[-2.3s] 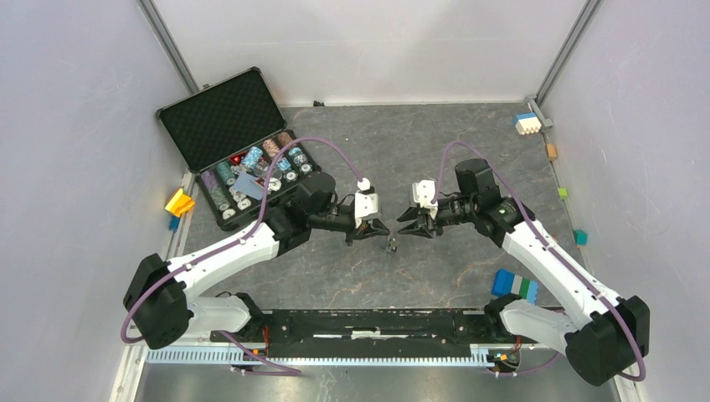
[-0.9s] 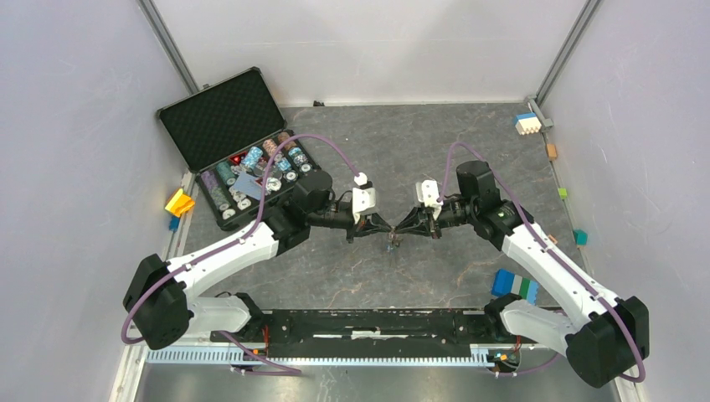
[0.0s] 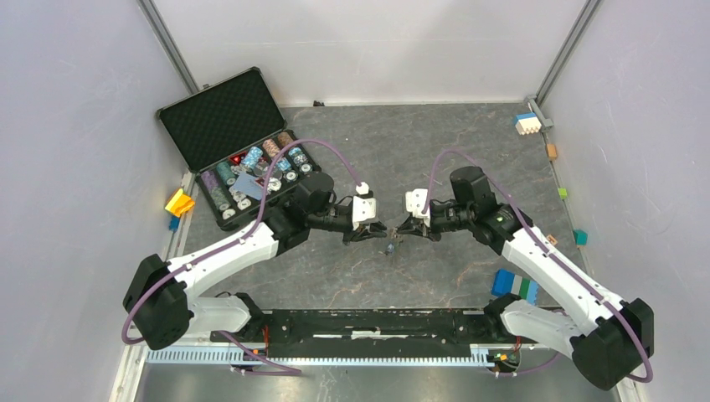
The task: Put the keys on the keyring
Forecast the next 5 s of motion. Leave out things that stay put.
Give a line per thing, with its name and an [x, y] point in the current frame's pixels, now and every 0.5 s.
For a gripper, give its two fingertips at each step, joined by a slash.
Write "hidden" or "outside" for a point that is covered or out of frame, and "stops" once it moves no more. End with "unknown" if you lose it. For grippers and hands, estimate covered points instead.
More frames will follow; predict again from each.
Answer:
robot's right gripper: [397, 230]/[397, 230] [392, 235]/[392, 235] [392, 235]/[392, 235] [392, 235]/[392, 235] [392, 234]/[392, 234] [394, 240]/[393, 224] [392, 243]/[391, 234] [390, 240]/[390, 240] [387, 242]/[387, 241] [396, 235]/[395, 224] [393, 232]/[392, 222]

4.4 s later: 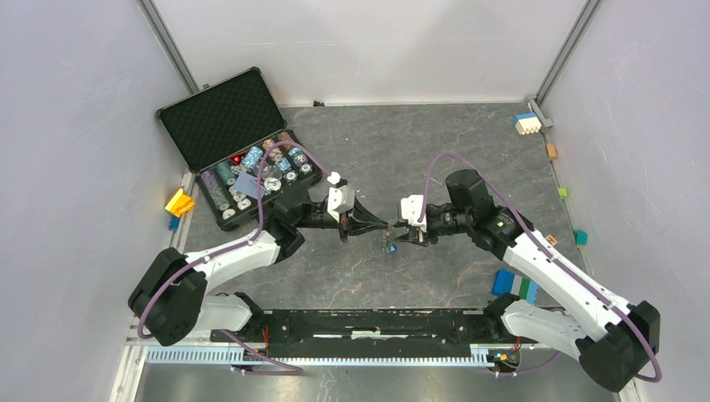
robot's left gripper: [388, 225]/[388, 225] [388, 227]/[388, 227] [388, 227]/[388, 227] [388, 227]/[388, 227] [388, 228]/[388, 228] [388, 228]/[388, 228] [388, 228]/[388, 228] [387, 229]/[387, 229] [382, 222]/[380, 237] [382, 222]/[381, 238] [387, 222]/[386, 234]

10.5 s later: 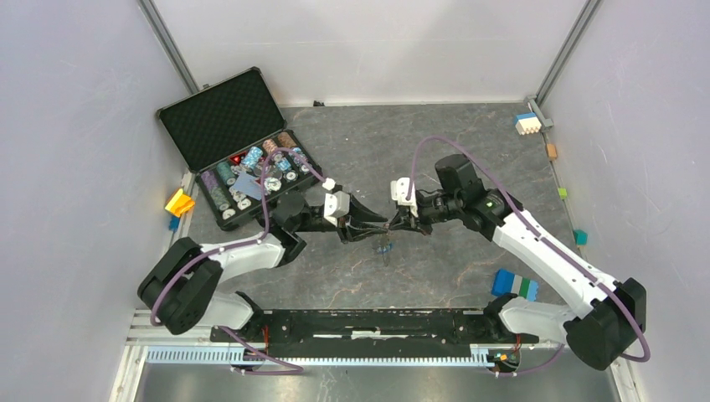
metal keyring with tagged keys: [384, 243] [389, 234] [388, 238] [389, 239] [389, 239] [388, 238] [387, 238] [389, 235] [382, 229] [376, 233] [383, 228]
robot's left gripper: [388, 220]/[388, 229] [387, 216]/[387, 229] [388, 216]/[388, 223] [389, 217]/[389, 223] [389, 222]/[389, 222] [386, 219]/[386, 219] [386, 214]/[386, 214] stops
robot's right gripper: [389, 226]/[389, 226] [389, 221]/[389, 221] [391, 224]/[391, 224] [390, 222]/[390, 222] [391, 222]/[391, 222] [394, 232]/[394, 213] [389, 237]/[388, 224] [386, 227]/[386, 227] [385, 225]/[385, 225] [386, 228]/[386, 222] [399, 222]/[400, 212]

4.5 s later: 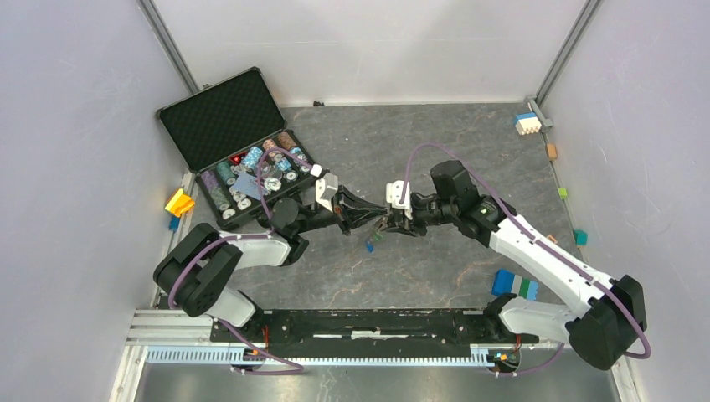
robot's left gripper: [387, 209]/[387, 209] [387, 211]/[387, 211] [387, 215]/[387, 215] [387, 216]/[387, 216] [386, 215]/[386, 221] [385, 212]/[386, 224] [387, 217]/[387, 222] [389, 219]/[389, 221] [390, 220]/[390, 220] [387, 208]/[387, 208] [386, 204]/[386, 204]
robot's right gripper: [386, 228]/[386, 221] [399, 222]/[400, 212] [391, 223]/[391, 214] [387, 220]/[387, 220] [392, 216]/[392, 216] [391, 221]/[391, 221] [391, 222]/[391, 222] [391, 222]/[391, 222] [390, 221]/[390, 221] [393, 229]/[394, 208] [389, 222]/[389, 216]

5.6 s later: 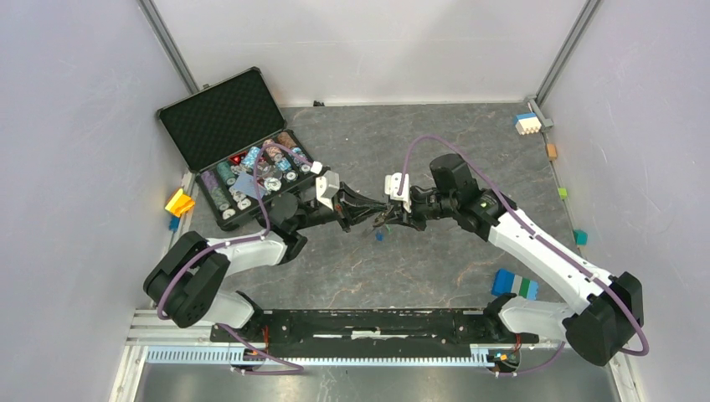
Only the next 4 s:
metal keyring with tagged keys: [382, 224] [382, 222] [381, 222] [379, 222] [380, 225] [380, 225] [385, 224] [403, 227] [412, 230]
robot's left gripper: [387, 205]/[387, 205] [384, 200]/[384, 200] [384, 200]/[384, 200] [384, 200]/[384, 200] [384, 202]/[384, 202] [380, 202]/[380, 202] [398, 206]/[398, 206] [409, 207]/[410, 211] [401, 205]/[407, 221]
robot's right gripper: [385, 220]/[385, 220] [387, 230]/[387, 216] [386, 224]/[387, 207] [383, 218]/[383, 214] [392, 213]/[392, 213] [395, 212]/[395, 212] [415, 205]/[415, 205] [440, 213]/[440, 213] [458, 225]/[458, 225]

